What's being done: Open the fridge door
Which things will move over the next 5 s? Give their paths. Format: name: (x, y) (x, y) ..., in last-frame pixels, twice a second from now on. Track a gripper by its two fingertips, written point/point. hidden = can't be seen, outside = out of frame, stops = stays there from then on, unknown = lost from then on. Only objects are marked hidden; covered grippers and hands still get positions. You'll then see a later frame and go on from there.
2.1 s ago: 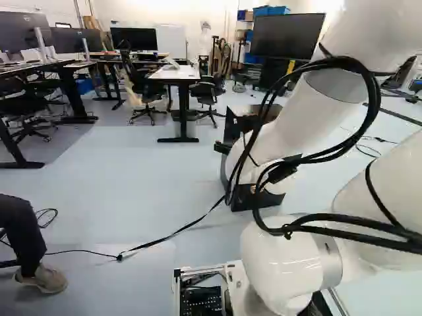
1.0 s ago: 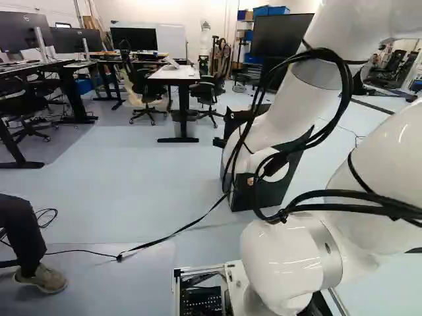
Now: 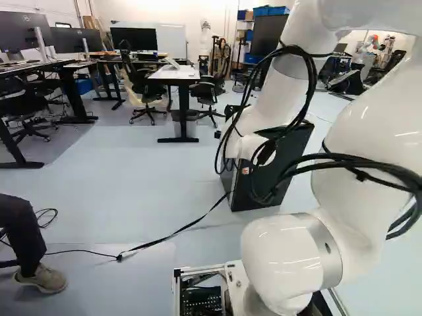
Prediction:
black mini fridge door: (268, 167) (268, 167) (268, 167) (268, 167) (268, 167) (268, 167) (269, 168) (271, 170) (276, 175) (281, 179) (285, 182)
robot gripper: (237, 128)/(256, 128) (236, 126)/(255, 126) (236, 124)/(253, 124) (236, 124)/(253, 124) (238, 126)/(253, 126) (243, 129)/(255, 129) (248, 133)/(258, 133) (252, 136)/(261, 136) (261, 143)/(270, 142) (270, 150)/(280, 147) (279, 154)/(288, 151)

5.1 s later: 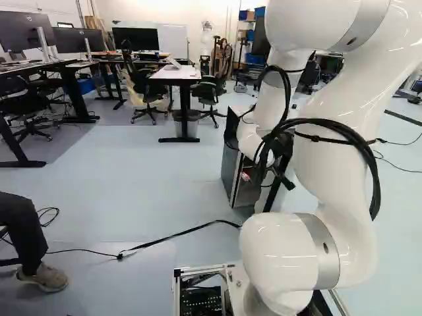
black mini fridge door: (286, 182) (295, 186) (304, 191) (310, 194) stops
black cord: (154, 242) (158, 240) (162, 251) (166, 255) stops
robot gripper: (280, 155)/(289, 152) (293, 161)/(303, 158) (310, 167)/(319, 164) (320, 170)/(329, 168) (323, 173)/(332, 170) (322, 174)/(332, 171) (319, 176)/(328, 173) (313, 176)/(322, 174) (307, 172)/(316, 170) (310, 166)/(319, 164) (313, 160)/(322, 158)

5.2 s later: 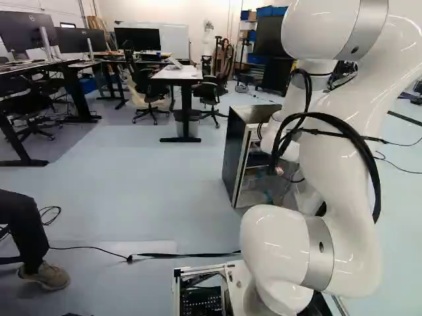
black mini fridge door: (313, 194) (315, 195) (326, 196) stops
black cord: (167, 256) (167, 256) (177, 259) stops
robot gripper: (314, 157)/(323, 155) (324, 157)/(334, 155) (336, 156)/(345, 154) (331, 157)/(340, 155) (325, 158)/(335, 156) (318, 159)/(327, 157) (312, 161)/(321, 159) (310, 162)/(319, 160) (307, 160)/(317, 158) (299, 154)/(311, 152) (285, 145)/(299, 144)

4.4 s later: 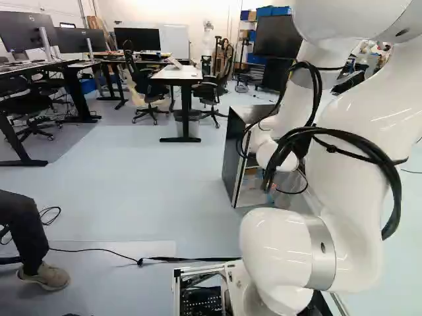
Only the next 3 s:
robot gripper: (302, 155)/(313, 153) (288, 146)/(301, 145) (272, 140)/(288, 140) (259, 137)/(277, 137) (249, 136)/(269, 136) (244, 137)/(265, 137) (243, 137)/(264, 137)

